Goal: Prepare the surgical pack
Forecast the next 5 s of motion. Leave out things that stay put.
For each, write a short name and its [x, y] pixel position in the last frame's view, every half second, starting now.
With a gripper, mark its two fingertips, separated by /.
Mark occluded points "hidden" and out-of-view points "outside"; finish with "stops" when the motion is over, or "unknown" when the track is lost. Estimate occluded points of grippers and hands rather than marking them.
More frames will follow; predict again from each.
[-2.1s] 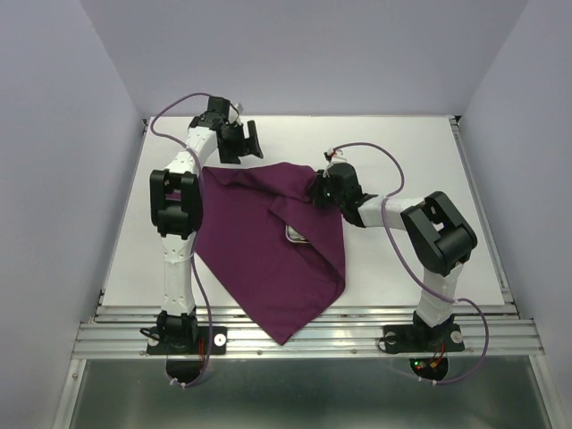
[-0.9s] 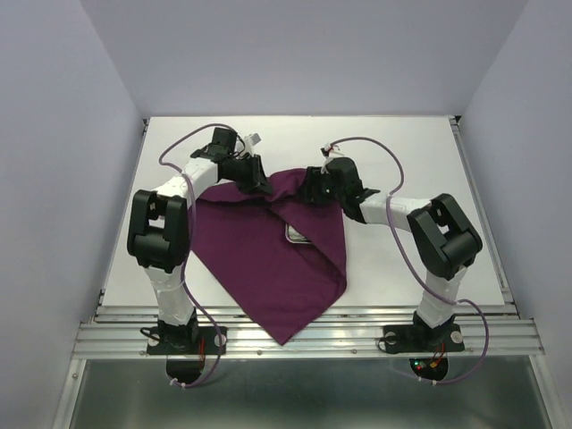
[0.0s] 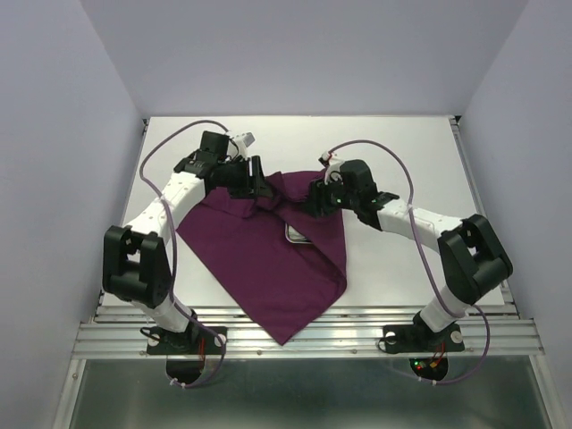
left gripper: [273, 194]/[256, 198] [278, 178]/[258, 184] [282, 168]/[263, 175] [278, 178]/[273, 181] [279, 195]/[275, 198] [284, 224]/[280, 226] [283, 227]/[279, 230] [274, 223]/[269, 226] [252, 209]/[244, 215] [235, 200]/[224, 208] [238, 206]/[226, 216]
right gripper: [304, 205]/[315, 216] [324, 209]/[338, 218] [341, 214]/[357, 220] [344, 218]/[360, 223] [342, 207]/[353, 212] [335, 174]/[339, 181] [328, 161]/[333, 166] [332, 174]/[335, 178] [339, 174]/[343, 179] [345, 175]/[349, 181] [346, 178]/[350, 185]

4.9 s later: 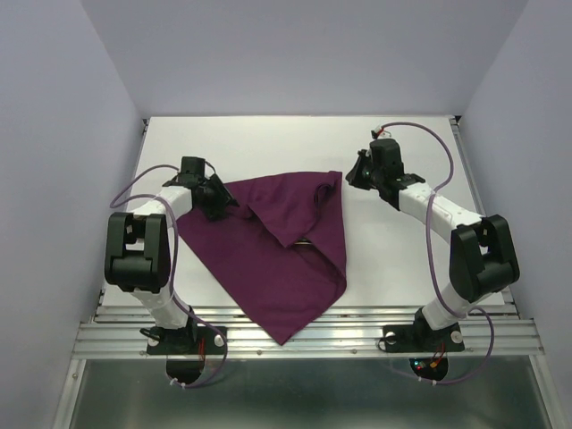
left gripper: [239, 206]/[226, 216] [237, 208]/[228, 216] [233, 203]/[227, 209] [225, 187]/[222, 192] [219, 165]/[215, 170] [237, 183]/[224, 194] [270, 225]/[252, 239] [278, 234]/[265, 245] [279, 235]/[273, 240] stops
right gripper: [346, 178]/[350, 185] [344, 180]/[349, 187] [344, 182]/[349, 189] [344, 183]/[348, 189] [343, 183]/[348, 189] [339, 179]/[346, 187] [337, 178]/[347, 186] [331, 176]/[345, 184] [323, 175]/[342, 183] [321, 179]/[331, 184] [327, 185]/[332, 188]

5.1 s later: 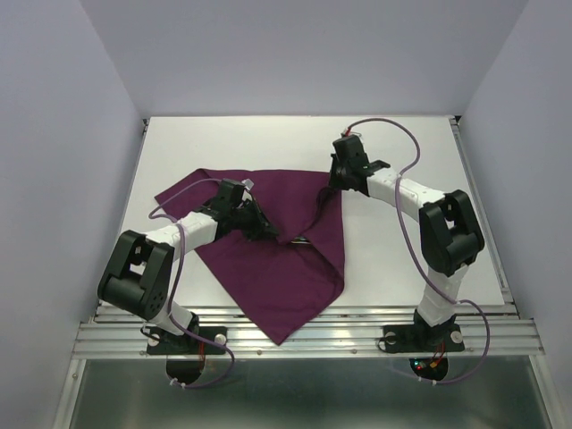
right gripper: [329, 186]/[333, 189] [334, 193]/[338, 196] [337, 198]/[340, 201] [337, 198]/[341, 202] [338, 201]/[342, 205] [335, 196]/[340, 201] [334, 193]/[339, 199] [340, 199]/[344, 204] [343, 183]/[347, 188] [341, 182]/[346, 188] [343, 187]/[348, 193]

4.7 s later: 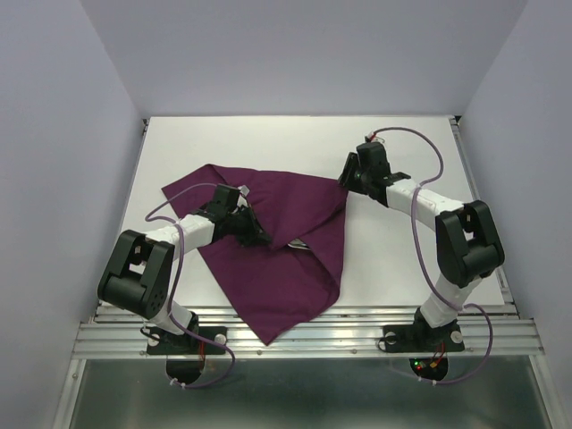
right gripper: [339, 182]/[346, 189] [345, 191]/[349, 196] [350, 207]/[354, 213] [349, 200]/[354, 206] [349, 192]/[353, 198] [349, 189]/[353, 195] [350, 194]/[353, 199] [349, 200]/[354, 206] [346, 210]/[352, 216] stops

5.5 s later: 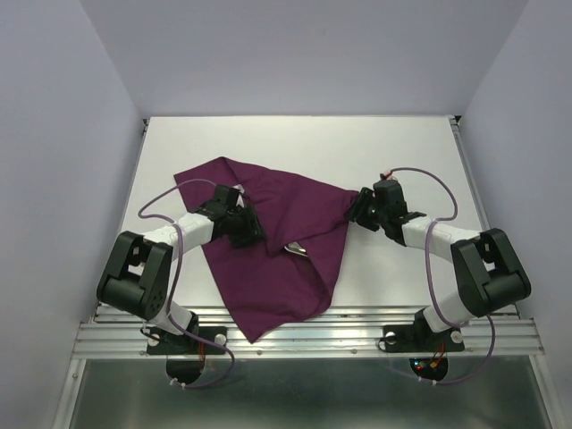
purple cloth drape: [265, 241] [265, 241] [265, 241] [268, 237] [272, 221] [278, 190] [278, 190] [278, 190] [278, 190] [276, 186] [275, 181]
metal instrument tray: [316, 223] [316, 223] [316, 223] hidden hidden hidden [322, 166] stops
left gripper: [265, 237]/[252, 246] [241, 226]/[232, 232] [239, 227]/[231, 233] [237, 228]/[230, 234] [236, 226]/[229, 232] [235, 219]/[227, 225] [233, 213]/[225, 219] [232, 210]/[224, 216] [232, 210]/[224, 216] [232, 210]/[224, 216] [228, 206]/[220, 213]
right gripper: [344, 216]/[356, 223] [341, 214]/[359, 221] [302, 226]/[315, 235] [295, 235]/[305, 248] [294, 228]/[303, 243] [302, 198]/[311, 215] [288, 231]/[301, 254] [274, 262]/[296, 286] [276, 266]/[295, 284] [275, 251]/[285, 261] [272, 225]/[280, 233]

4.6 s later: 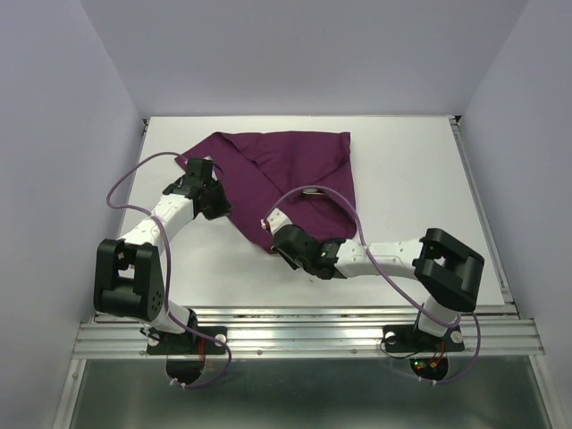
purple cloth drape: [276, 185] [275, 181] [273, 177] [271, 172] [269, 168] [268, 165] [270, 169] [274, 181] [276, 186] stops
left gripper: [231, 210]/[223, 216] [228, 206]/[220, 213] [227, 205]/[219, 212] [228, 205]/[220, 212] [231, 207]/[223, 213] [232, 210]/[224, 215] [229, 212]/[220, 218] [251, 217]/[235, 226] [274, 245]/[254, 252] [291, 270]/[275, 269] [300, 281]/[287, 278]
right gripper: [274, 248]/[283, 258] [272, 221]/[280, 229] [273, 185]/[279, 192] [273, 155]/[279, 161] [277, 138]/[282, 144] [281, 132]/[286, 138] [287, 160]/[294, 168] [300, 189]/[312, 193] [325, 195]/[339, 198] [338, 193]/[354, 196] [339, 195]/[354, 198]

